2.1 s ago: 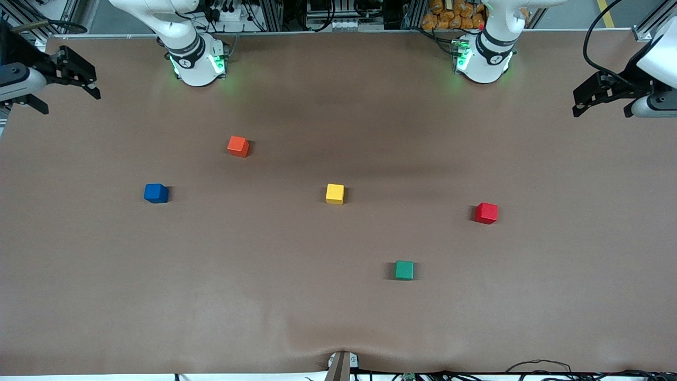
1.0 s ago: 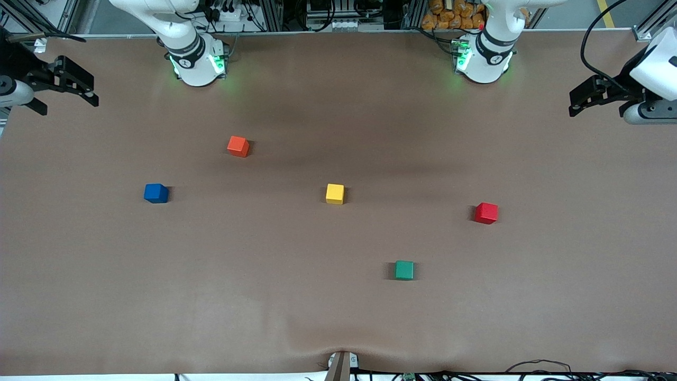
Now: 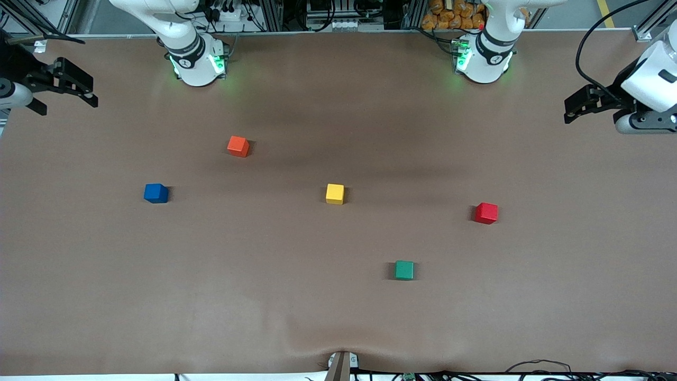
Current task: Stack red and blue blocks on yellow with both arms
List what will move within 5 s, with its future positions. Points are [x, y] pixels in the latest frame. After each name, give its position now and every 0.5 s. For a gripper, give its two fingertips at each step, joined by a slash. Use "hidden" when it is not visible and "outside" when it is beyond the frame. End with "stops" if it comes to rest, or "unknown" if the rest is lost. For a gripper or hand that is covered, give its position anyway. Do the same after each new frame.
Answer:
robot's left gripper: [569, 121]/[614, 121] [564, 125]/[608, 124] [555, 127]/[599, 126] [541, 132]/[583, 132] [528, 138]/[567, 139] [515, 149]/[553, 150] [501, 160]/[536, 162] [490, 173]/[522, 174] [479, 186]/[509, 184] [473, 193]/[502, 190] [469, 195]/[497, 192]

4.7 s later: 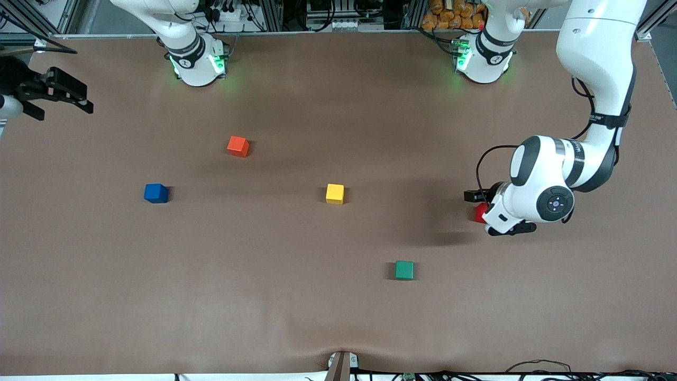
red block: [487, 213] [487, 213] [487, 213] [487, 213] [487, 213] [485, 214] [484, 215] [457, 209] [408, 196] [366, 190] [344, 188]
robot's left gripper: [471, 194]/[500, 191] [468, 195]/[497, 192] [466, 194]/[494, 190] [468, 197]/[496, 193] [473, 205]/[502, 204] [475, 209]/[499, 211] [477, 212]/[493, 213] [452, 203]/[469, 202] [397, 190]/[412, 184] [354, 186]/[367, 175] [340, 189]/[348, 175]

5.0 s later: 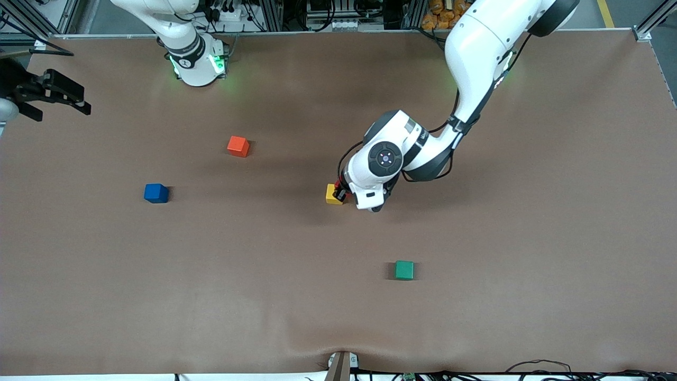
robot's left gripper: [339, 189]/[348, 175] [330, 191]/[336, 176] [332, 196]/[337, 180] [332, 196]/[336, 180] [332, 196]/[336, 180] [331, 195]/[336, 180] [330, 198]/[337, 174] [330, 204]/[337, 177] [350, 201]/[358, 170] [408, 188]/[427, 160] [458, 170]/[482, 143]
robot's right gripper: [44, 117]/[88, 110] [44, 117]/[88, 110] [44, 117]/[88, 110] [44, 116]/[89, 110] [45, 115]/[89, 109] [45, 115]/[89, 109] [44, 115]/[88, 109] [43, 115]/[87, 110] [51, 127]/[93, 122] [68, 149]/[105, 145] [76, 169]/[110, 167]

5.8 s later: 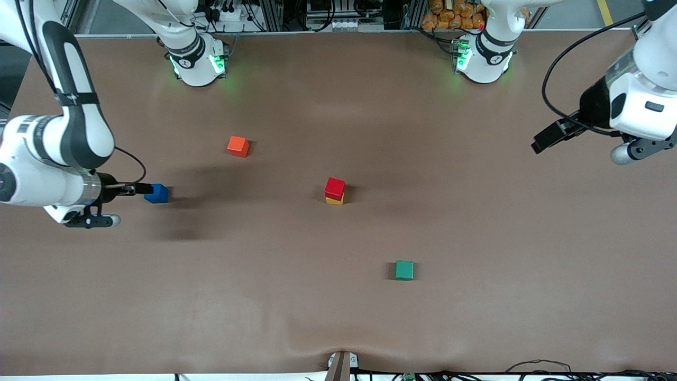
blue block: [157, 193] [157, 193] [157, 193] [157, 193] [157, 193] [156, 191] [151, 188] [142, 186] [131, 181] [128, 173] [156, 160]
robot's left gripper: [538, 150]/[574, 133] [566, 138]/[609, 132] [577, 127]/[621, 124] [583, 127]/[628, 124] [588, 126]/[634, 122] [600, 124]/[647, 119] [601, 124]/[647, 119] [607, 123]/[654, 117] [608, 123]/[654, 117] [615, 123]/[662, 116] [621, 123]/[668, 115]
robot's right gripper: [121, 190]/[150, 190] [130, 192]/[157, 192] [130, 191]/[156, 191] [131, 190]/[156, 190] [141, 191]/[166, 191] [146, 191]/[161, 190] [140, 185]/[155, 184] [134, 183]/[150, 181] [119, 180]/[137, 176] [114, 172]/[134, 168] [141, 157]/[162, 153]

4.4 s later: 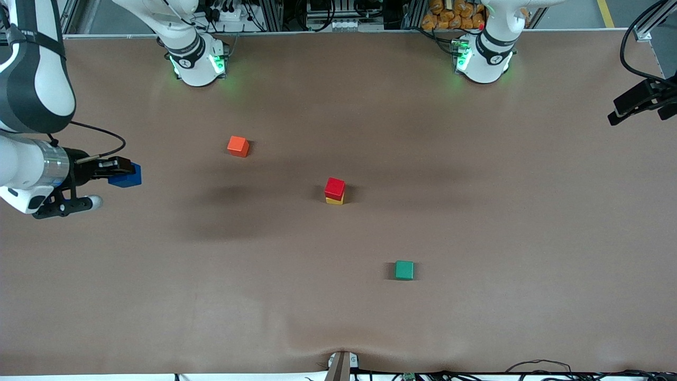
blue block: [125, 175] [149, 161] [201, 154] [247, 159] [287, 174] [316, 181] [330, 183] [335, 183] stops
robot's left gripper: [614, 123]/[661, 116] [622, 123]/[668, 115] [617, 123]/[664, 116] [609, 122]/[655, 117] [595, 121]/[643, 118] [574, 119]/[622, 118] [574, 114]/[622, 113] stops
robot's right gripper: [113, 173]/[133, 169] [136, 159]/[156, 155] [193, 141]/[215, 139] [242, 159]/[263, 158] [277, 167]/[297, 167] [309, 174]/[329, 175] [326, 176]/[344, 177] [326, 177]/[344, 179] [325, 176]/[342, 178] [327, 178]/[345, 180] [330, 178]/[347, 180]

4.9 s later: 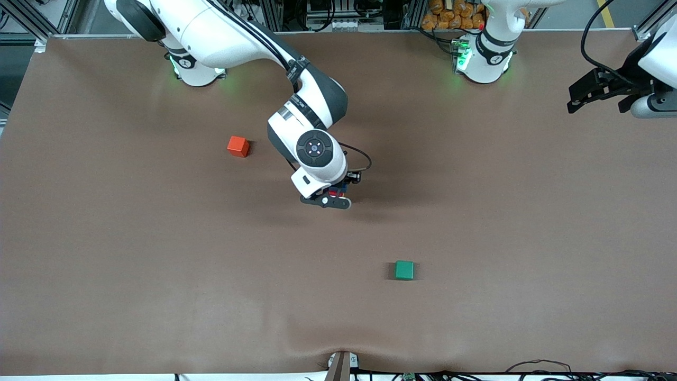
robot's left gripper: [572, 111]/[620, 109] [575, 112]/[622, 110] [575, 112]/[622, 110] [575, 111]/[622, 109] [575, 111]/[623, 109] [576, 110]/[623, 109] [576, 110]/[624, 109] [577, 110]/[625, 109] [577, 110]/[626, 109] [578, 109]/[626, 109] [586, 106]/[635, 106]
robot's right gripper: [330, 178]/[347, 180] [328, 180]/[346, 182] [327, 180]/[344, 184] [326, 180]/[345, 184] [319, 178]/[348, 184] [307, 180]/[337, 188] [255, 170]/[288, 183] [164, 169]/[199, 178] [94, 166]/[132, 167] [58, 130]/[102, 128] [75, 124]/[120, 120]

